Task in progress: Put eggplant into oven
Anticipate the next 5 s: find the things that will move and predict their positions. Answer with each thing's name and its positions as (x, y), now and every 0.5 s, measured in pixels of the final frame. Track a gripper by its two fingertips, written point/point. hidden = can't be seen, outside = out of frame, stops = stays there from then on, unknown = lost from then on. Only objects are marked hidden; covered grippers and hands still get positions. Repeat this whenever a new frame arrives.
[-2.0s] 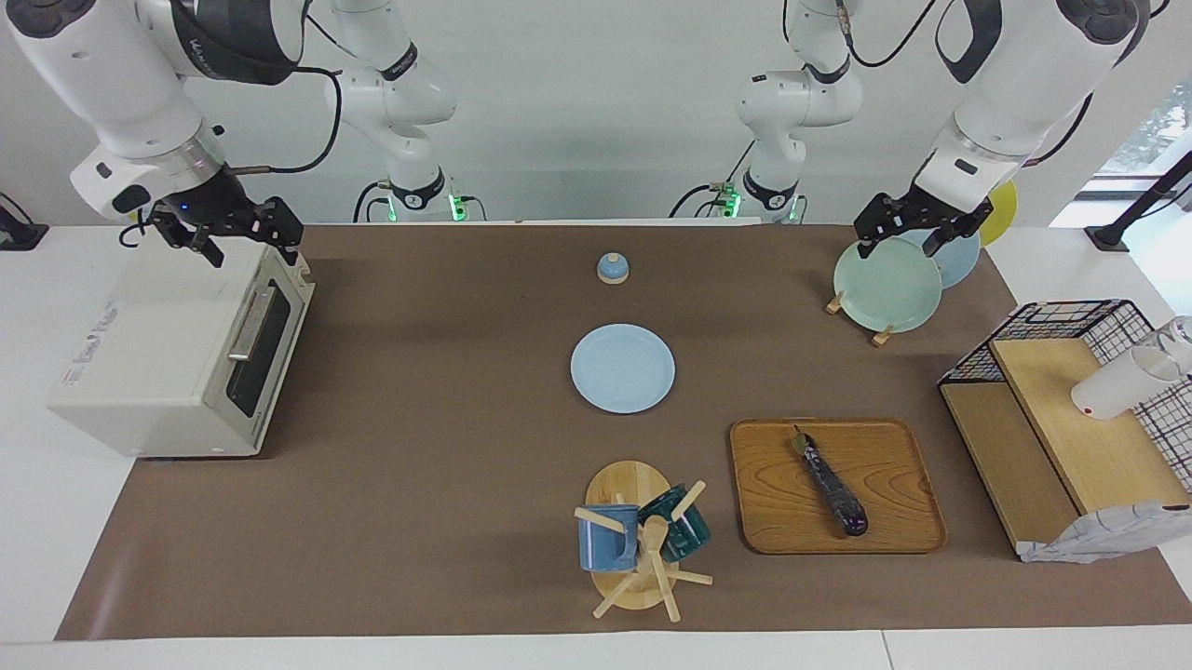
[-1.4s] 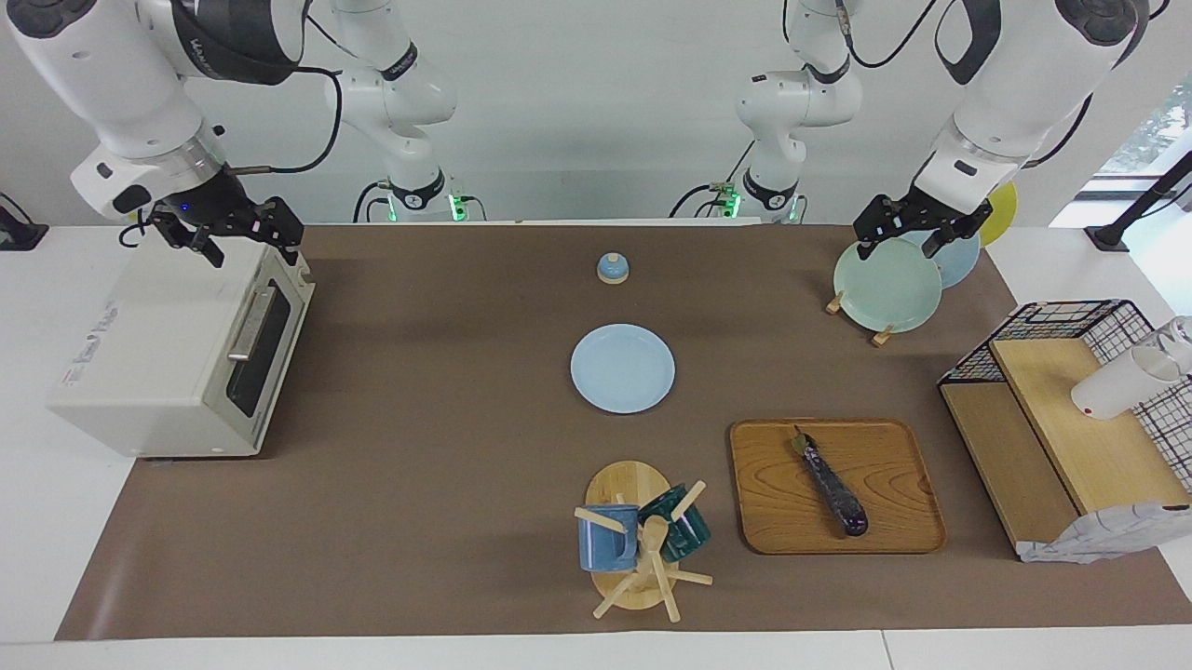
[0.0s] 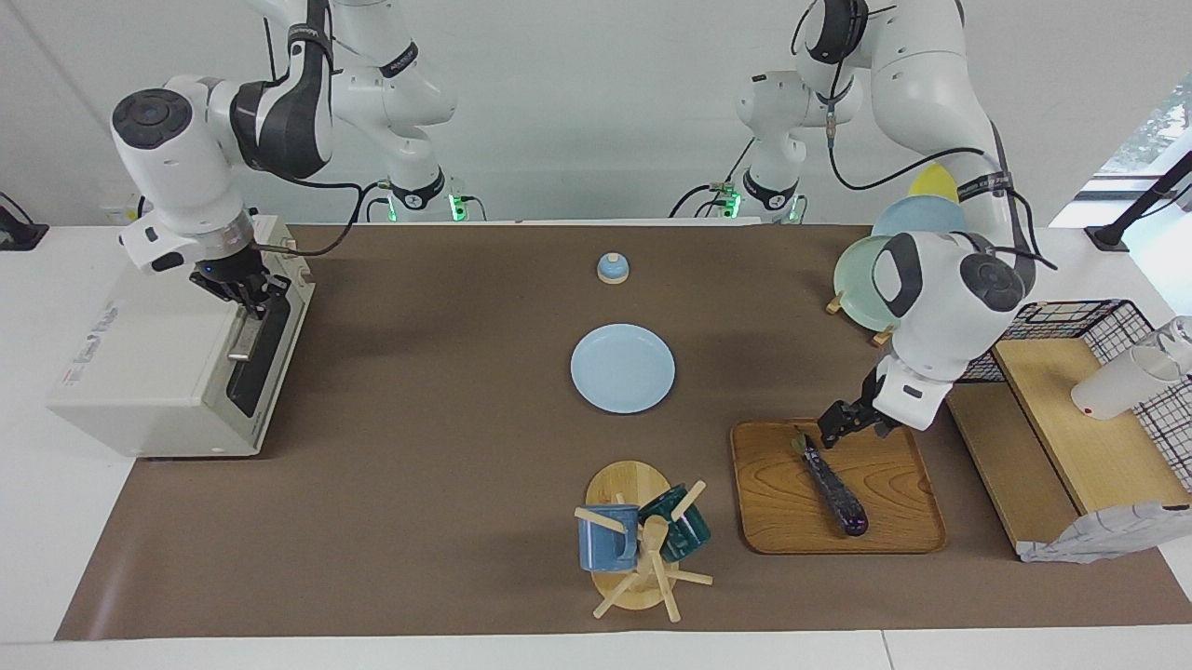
dark purple eggplant: (832, 486) (832, 486) (832, 486) (835, 484) (814, 449) (727, 370) (631, 341) stops
oven door with glass window: (263, 350) (263, 350) (264, 350) (284, 357) (315, 371) (323, 376) stops
robot's left gripper: (830, 445)/(878, 435) (807, 480)/(848, 467) (808, 478)/(845, 468) (819, 479)/(833, 475) (815, 447)/(831, 443) (705, 349)/(721, 347) (614, 333)/(629, 333) (609, 335)/(646, 334) (727, 334)/(781, 332) (845, 322)/(902, 320) (863, 265)/(922, 262)
robot's right gripper: (257, 315)/(258, 315) (258, 317)/(259, 317) (262, 318)/(263, 319) (310, 334)/(311, 334) (368, 380)/(368, 380) (381, 384)/(382, 384) (427, 374)/(434, 375) (429, 369)/(454, 370) (504, 347)/(538, 346) (662, 330)/(688, 329) (653, 362)/(676, 361)

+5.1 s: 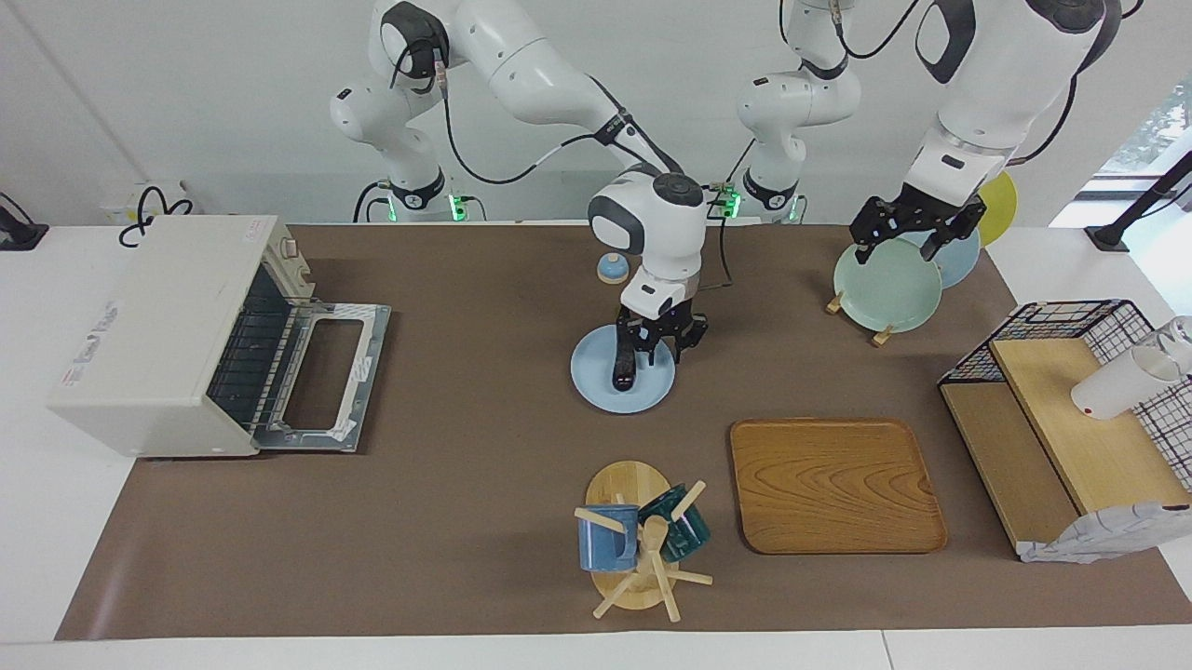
dark purple eggplant: (626, 348) (627, 347) (569, 356) (494, 369) (355, 378) (290, 374) (263, 366) (250, 359) stops
light blue plate: (622, 369) (622, 366) (562, 374) (486, 386) (351, 375) (291, 366) (264, 361) (251, 355) (258, 352) stops
robot's right gripper: (652, 364)/(676, 362) (659, 358)/(676, 355) (644, 356)/(646, 356) (546, 378)/(548, 378) (406, 371)/(408, 371) (344, 366)/(346, 366) (309, 357)/(311, 357) (302, 352)/(305, 352) (301, 351)/(317, 351) (343, 345)/(349, 345) (394, 374)/(395, 374)

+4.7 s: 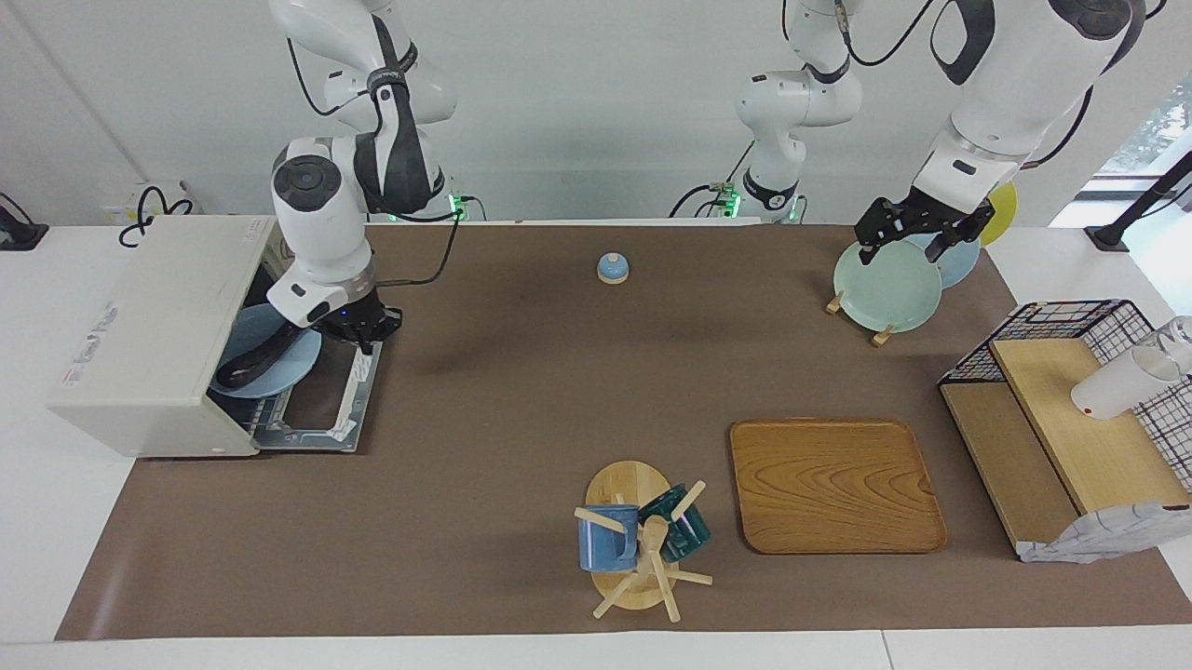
dark purple eggplant: (259, 357) (259, 357) (259, 357) (259, 357) (257, 356) (236, 349) hidden hidden hidden hidden hidden
light blue plate: (263, 350) (263, 350) (263, 350) (263, 350) (261, 350) (239, 347) (223, 345) stops
oven door with glass window: (326, 376) (326, 376) (326, 376) (326, 376) (324, 374) (296, 358) (273, 352) (263, 350) stops
robot's right gripper: (367, 352)/(368, 352) (395, 379)/(396, 379) (389, 379)/(389, 379) (386, 377)/(386, 377) (379, 375)/(379, 375) (338, 344)/(339, 344) (270, 321)/(270, 321) (250, 275)/(251, 275) (270, 278)/(303, 275) (264, 270)/(332, 266) (258, 263)/(327, 263)

